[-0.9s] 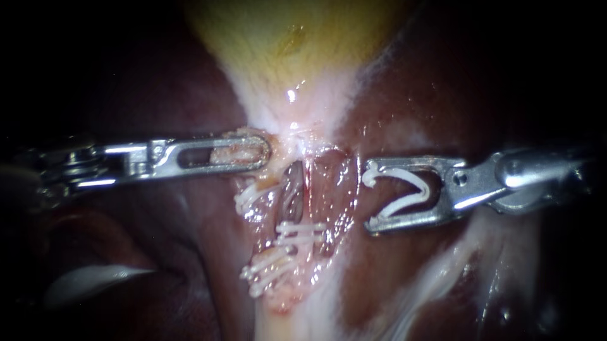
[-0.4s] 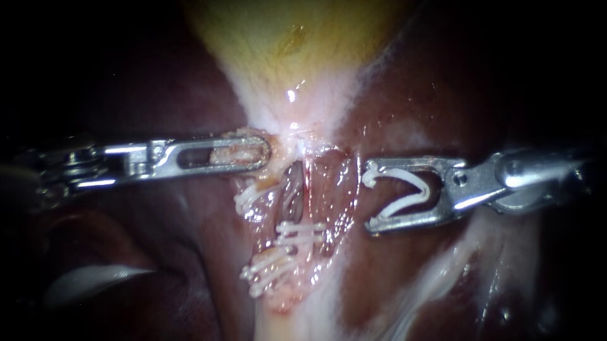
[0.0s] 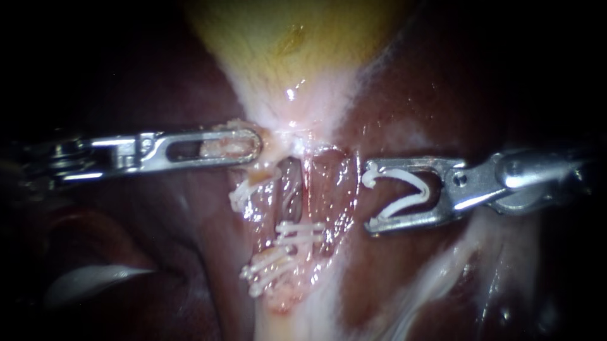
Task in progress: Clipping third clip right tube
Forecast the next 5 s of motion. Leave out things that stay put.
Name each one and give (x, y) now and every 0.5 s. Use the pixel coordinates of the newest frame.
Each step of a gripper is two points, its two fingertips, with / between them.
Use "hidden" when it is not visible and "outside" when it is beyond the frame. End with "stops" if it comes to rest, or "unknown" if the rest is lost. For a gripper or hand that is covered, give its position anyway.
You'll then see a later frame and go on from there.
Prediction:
white surgical clip: (396, 195) (396, 195) (394, 195) (369, 195) (345, 188) (321, 182) (303, 184) (294, 186) (286, 188) (282, 188) (278, 189)
pale cut duct stump: (251, 153) (226, 126) (219, 122) (218, 124) (218, 126) (217, 128) stops
thin red tube: (306, 203) (297, 197) (293, 194) (292, 195) (292, 196) (291, 196) (290, 196) (290, 197) (288, 197) (284, 197) (280, 196)
left gripper: (262, 145)/(259, 140) (231, 117)/(229, 112) (224, 112)/(221, 107) (224, 116)/(221, 111) (224, 119)/(221, 115) (224, 122)/(221, 117) stops
right gripper: (366, 165)/(367, 227) (365, 165)/(366, 228) (362, 165)/(363, 228) (340, 167)/(335, 225) (319, 162)/(312, 213) (299, 159)/(289, 204) (281, 163)/(271, 206) (269, 166)/(263, 206) (259, 169)/(255, 207) (254, 169)/(251, 208) (249, 169)/(247, 210)

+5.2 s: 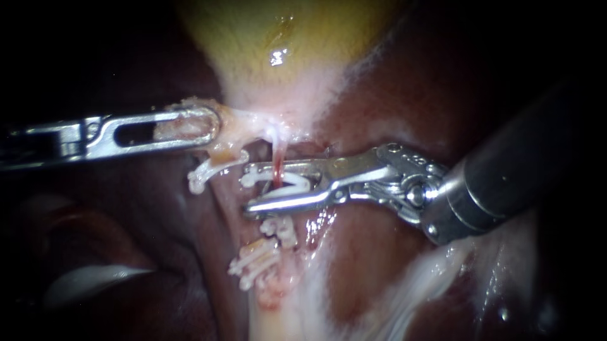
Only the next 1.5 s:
right gripper: (247, 169)/(246, 210) (248, 176)/(247, 205) (249, 182)/(249, 199) (249, 187)/(249, 196)

